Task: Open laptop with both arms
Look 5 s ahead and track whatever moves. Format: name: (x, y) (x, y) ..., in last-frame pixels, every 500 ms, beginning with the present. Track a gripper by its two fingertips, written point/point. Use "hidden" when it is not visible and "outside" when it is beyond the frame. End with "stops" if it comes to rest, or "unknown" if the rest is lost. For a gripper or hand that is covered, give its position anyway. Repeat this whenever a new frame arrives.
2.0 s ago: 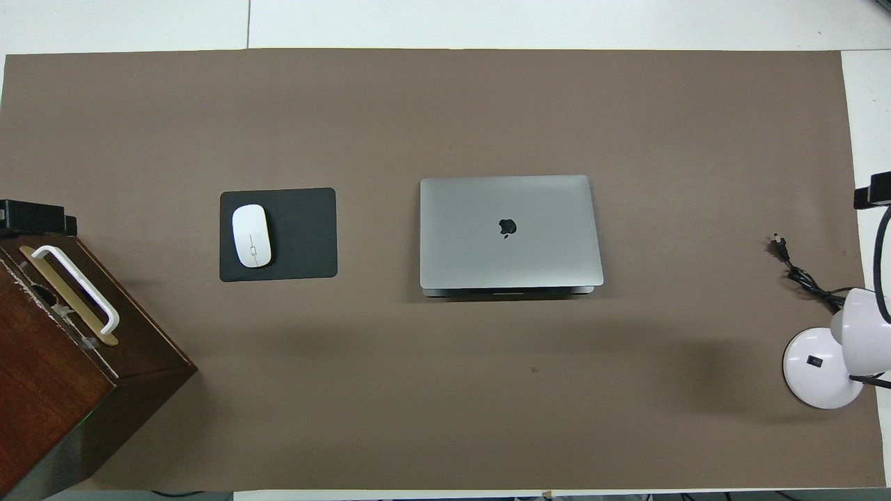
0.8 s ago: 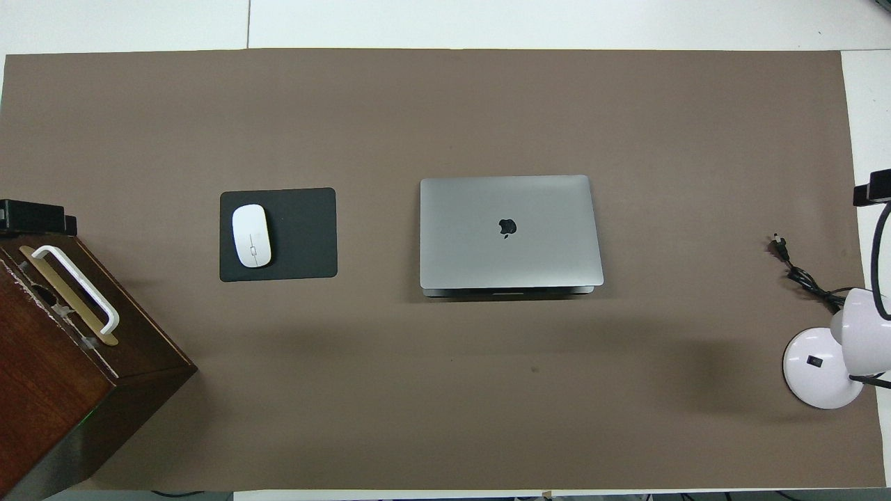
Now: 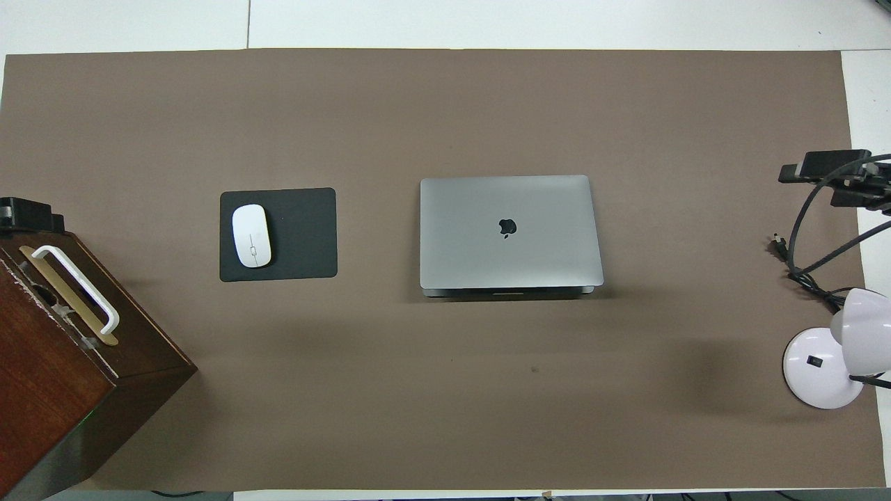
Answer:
robot's left gripper: (54, 222)/outside (25, 210)/(25, 210) (30, 210)/(29, 210) (34, 190)/(34, 190) (114, 172)/(114, 172) (197, 188)/(196, 188) (255, 207)/(255, 206) (314, 241)/(313, 240) (366, 281)/(366, 281) (396, 299)/(396, 299) (411, 308)/(411, 307)
robot's right gripper: (835, 195)/(785, 174) (756, 196)/(732, 153) (684, 203)/(668, 157) (672, 209)/(660, 161) (668, 223)/(657, 174) (670, 226)/(660, 178) (672, 230)/(661, 183) (671, 231)/(660, 184) (671, 230)/(660, 183) (672, 227)/(661, 181) (645, 232)/(633, 188)

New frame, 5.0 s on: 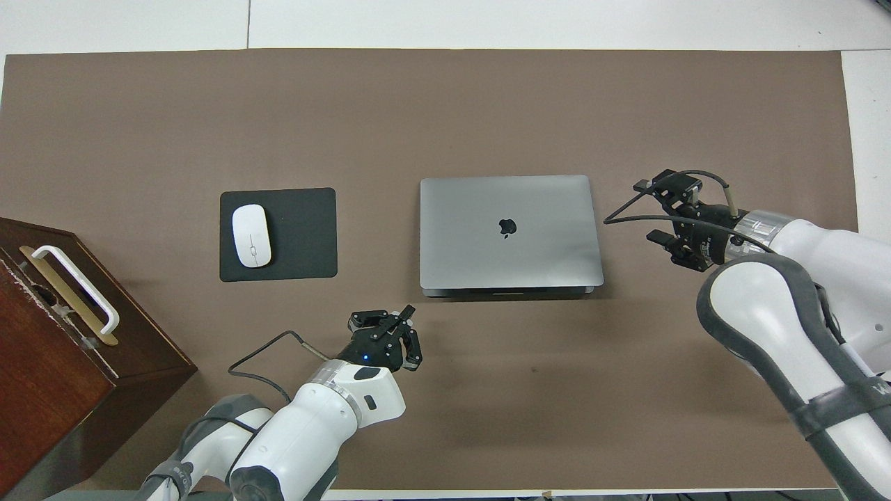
robot's left gripper: (412, 308)/(411, 307) (420, 298)/(420, 297) (428, 288)/(428, 288) (432, 285)/(431, 284) stops
robot's right gripper: (643, 233)/(631, 188) (616, 240)/(603, 196) (608, 243)/(594, 199) (603, 243)/(588, 200) (603, 245)/(588, 203) (602, 245)/(587, 203) (593, 238)/(580, 196) (586, 227)/(573, 185) (586, 219)/(575, 174) (586, 208)/(577, 163) (591, 193)/(581, 149)

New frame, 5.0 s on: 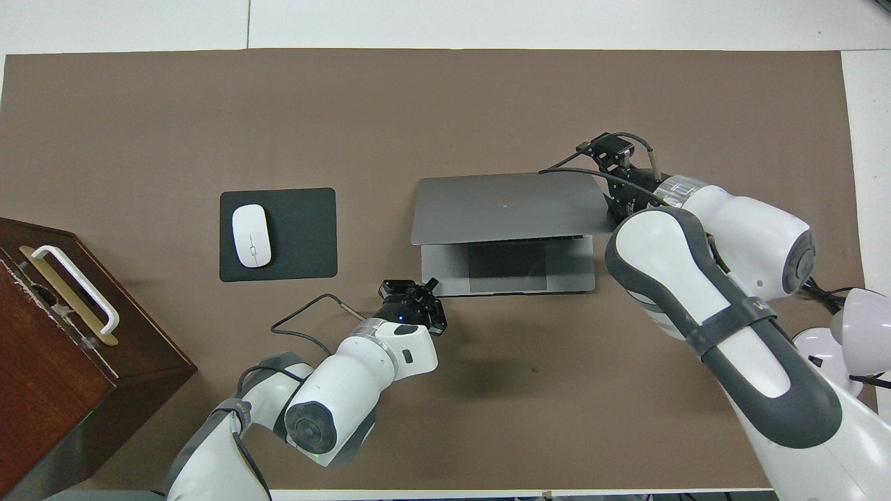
silver laptop: (510, 235) (510, 235) (509, 230) (507, 220) (507, 207) (509, 199) stops
robot's left gripper: (434, 279)/(433, 279) (434, 279)/(434, 279) (434, 279)/(434, 279) (434, 279)/(434, 279) (434, 279)/(434, 278) (434, 279)/(434, 278) (434, 279)/(434, 278) (434, 279)/(434, 278) (434, 279)/(434, 278) (434, 278)/(433, 277) (427, 260)/(427, 260)
robot's right gripper: (591, 192)/(581, 147) (593, 187)/(583, 142) (596, 176)/(586, 131) (602, 154)/(593, 107) (606, 132)/(599, 83) (605, 117)/(598, 67) (613, 109)/(607, 58) (569, 92)/(564, 36) (561, 67)/(556, 6) outside (752, 18)/outside

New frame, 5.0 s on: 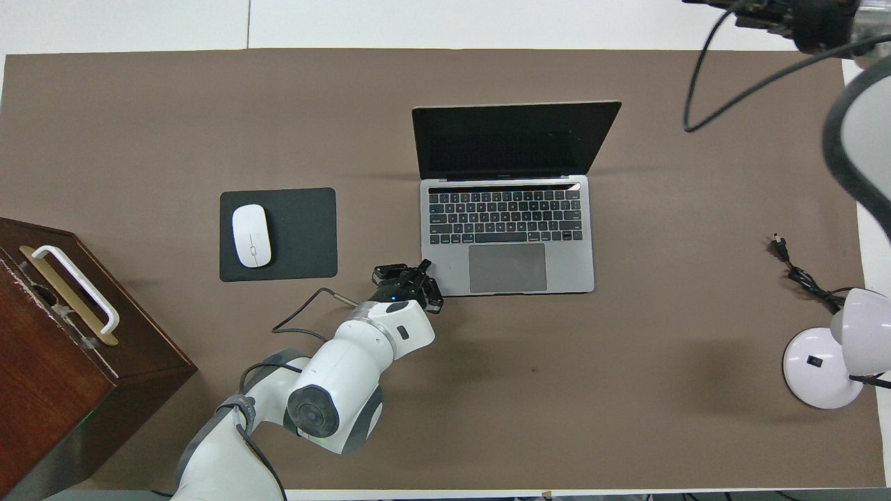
robot's left gripper: (427, 260)/(427, 260) (430, 255)/(430, 255) (425, 255)/(424, 254) (409, 252)/(408, 252) (375, 236)/(374, 236) (317, 232)/(317, 232) (215, 244)/(215, 244) (114, 250)/(114, 250) (74, 242)/(69, 242) (97, 245)/(36, 239) (89, 234)/(16, 231)
robot's right gripper: (742, 14)/outside (838, 124)/(772, 125) (867, 197)/(803, 173) (885, 217)/(815, 197) (884, 221)/(814, 202) (885, 221)/(815, 201) outside/(846, 208) outside/(873, 210) stops

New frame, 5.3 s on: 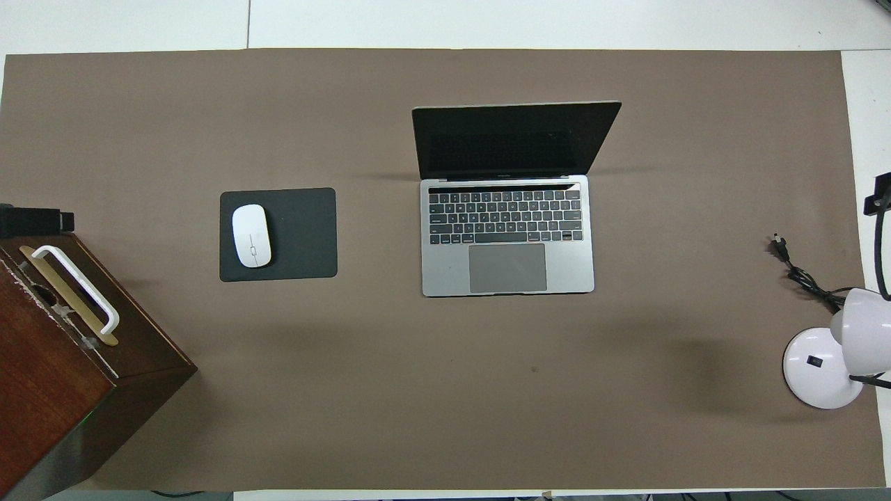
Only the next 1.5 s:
robot's left gripper: (65, 220)/outside (65, 194)/outside (74, 192)/(1, 192) (57, 179)/outside

